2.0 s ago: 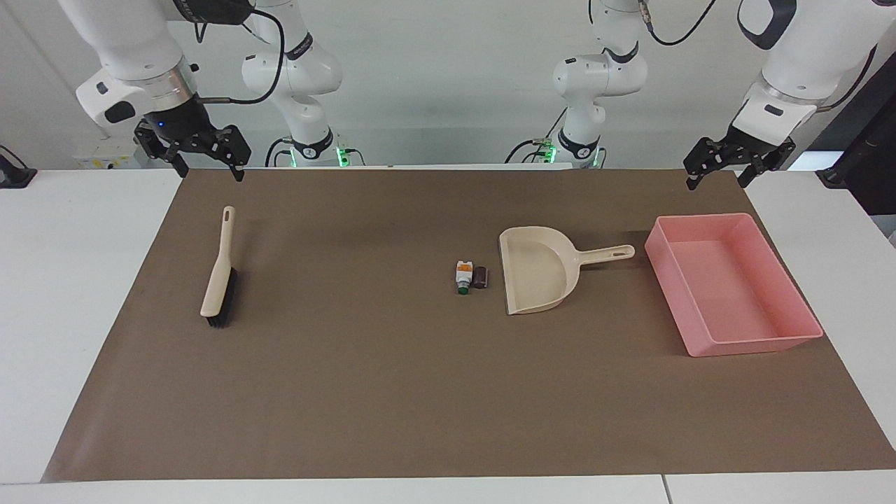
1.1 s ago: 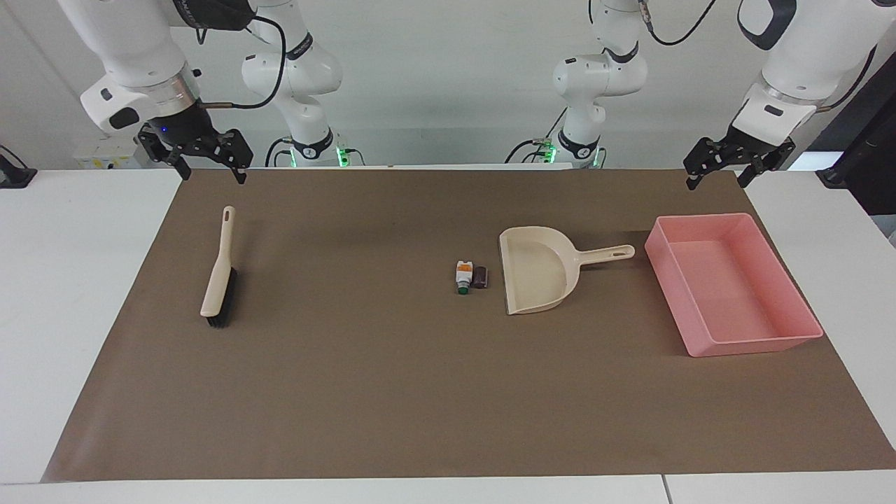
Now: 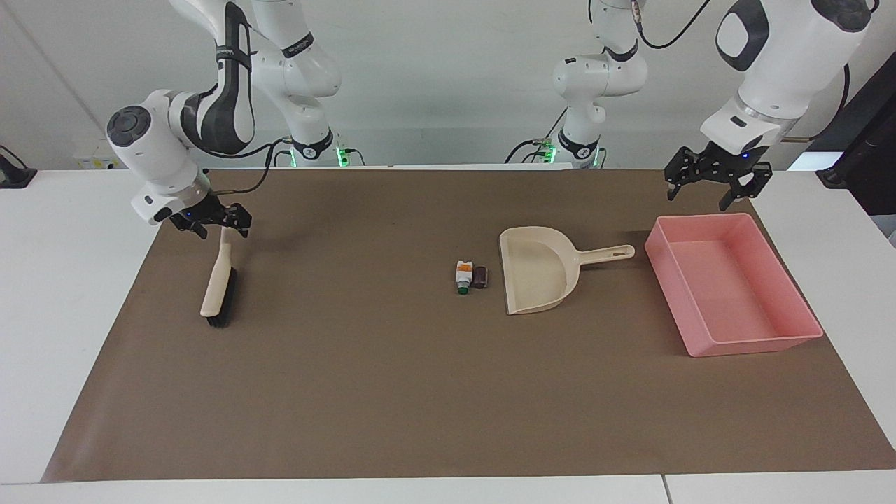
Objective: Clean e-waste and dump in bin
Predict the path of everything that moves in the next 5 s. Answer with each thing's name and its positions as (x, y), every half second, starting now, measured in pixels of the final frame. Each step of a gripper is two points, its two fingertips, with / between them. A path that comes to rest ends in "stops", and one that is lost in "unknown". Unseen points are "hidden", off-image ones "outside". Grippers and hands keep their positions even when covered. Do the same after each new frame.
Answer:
beige hand brush: (220, 273) (220, 273) (220, 273) (221, 273) (225, 273) (298, 271) (363, 263) (419, 270) (442, 270) (474, 253) (509, 243)
white and green push-button switch: (463, 277) (463, 277) (463, 277) (463, 277) (463, 277) (463, 277) (463, 277) (463, 277) (466, 276) (491, 268) (529, 263)
small dark capacitor: (480, 277) (480, 277) (480, 277) (480, 277) (480, 277) (480, 277) (480, 277) (480, 277) (483, 277) (503, 278) (551, 277)
robot's left gripper: (672, 198)/(720, 208) (635, 219)/(668, 247) (597, 229)/(612, 260) (591, 236)/(603, 264) (590, 239)/(602, 266) (589, 250)/(593, 260) (583, 249)/(586, 259) (587, 247)/(590, 257) (581, 241)/(585, 251) stops
robot's right gripper: (207, 237)/(245, 236) (212, 240)/(247, 239) (216, 239)/(245, 239) (226, 241)/(240, 240) (230, 238)/(240, 238) (281, 237)/(292, 236) (363, 226)/(373, 226) (416, 236)/(426, 236) (429, 231)/(438, 230) (449, 219)/(458, 216) (493, 210)/(502, 207)

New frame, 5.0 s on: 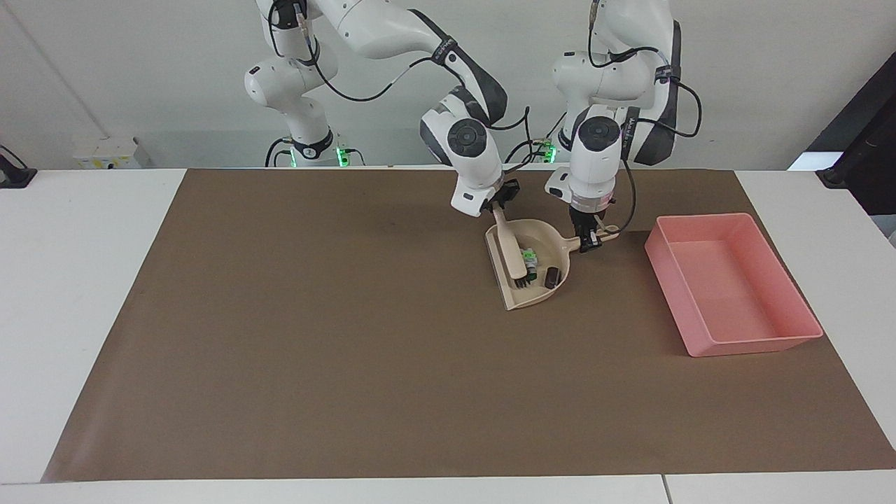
beige hand brush: (510, 244) (495, 237) (439, 228) (329, 252) (235, 276) (230, 275) stops
beige dustpan: (536, 260) (536, 261) (545, 263) (583, 262) (654, 263) (727, 269) (777, 280) (816, 275) (834, 267) (811, 259) (714, 268)
white and green push-button switch: (529, 263) (527, 265) (535, 266) (576, 265) (648, 269) (726, 274) (777, 285) (760, 282) hidden hidden hidden
small dark capacitor: (552, 277) (549, 280) (558, 285) (600, 288) (674, 290) (754, 290) (805, 298) (780, 285) (735, 287) (740, 289) (750, 292)
robot's left gripper: (580, 241)/(584, 250) (580, 246)/(583, 255) (592, 255)/(596, 265) (630, 255)/(634, 267) (710, 249)/(717, 262) (776, 242)/(787, 254) (839, 248)/(851, 259) (882, 238)/(893, 249) outside (893, 209)/outside (779, 239)/(788, 250)
robot's right gripper: (492, 211)/(501, 207) (487, 200)/(497, 198) (436, 189)/(446, 188) (326, 207)/(338, 208) (233, 237)/(244, 237) (231, 240)/(242, 240) (229, 240)/(239, 239) (226, 239)/(237, 238) (229, 239)/(239, 239) (212, 240)/(245, 239) (173, 247)/(220, 247)

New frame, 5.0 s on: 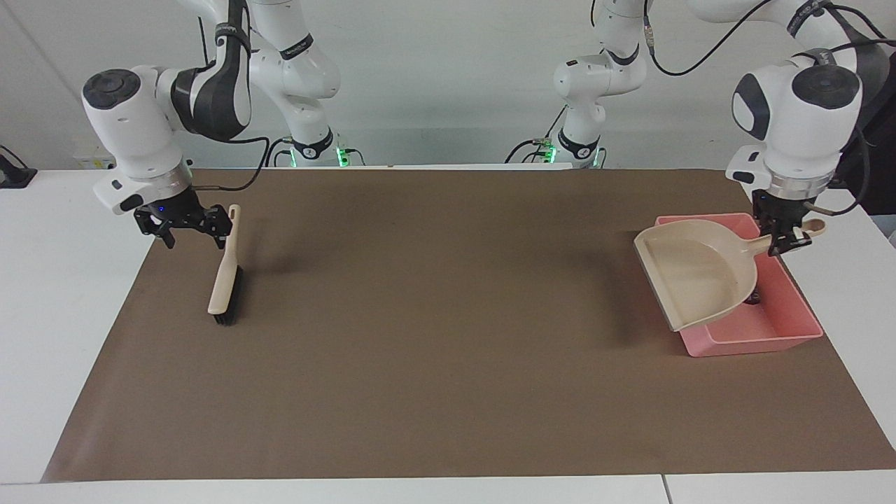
beige dustpan: (704, 269) (610, 273) (551, 280) stops
robot's left gripper: (768, 240)/(776, 252) (665, 260)/(668, 271) (600, 271)/(602, 282) (599, 263)/(605, 290) (662, 258)/(683, 290) (679, 255)/(715, 282) (670, 243)/(715, 262) (668, 232)/(716, 244) (652, 211)/(700, 218) (664, 191)/(713, 197) (677, 178)/(726, 185)
robot's right gripper: (173, 244)/(220, 245) (155, 172)/(204, 182) (165, 180)/(214, 188) (176, 181)/(226, 188) (163, 181)/(214, 187) (169, 181)/(220, 186) stops

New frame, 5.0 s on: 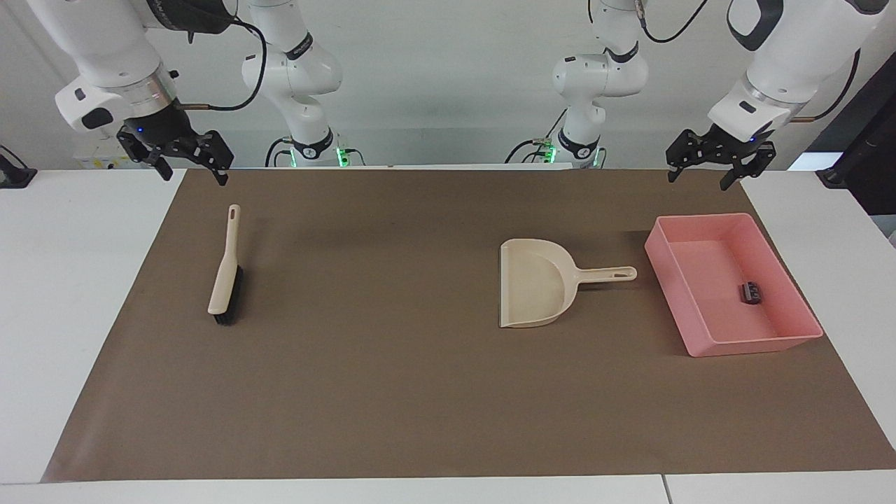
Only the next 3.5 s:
robot's left gripper: (675, 178)/(724, 185) (679, 181)/(726, 186) (683, 188)/(731, 192) (689, 192)/(736, 193) stops

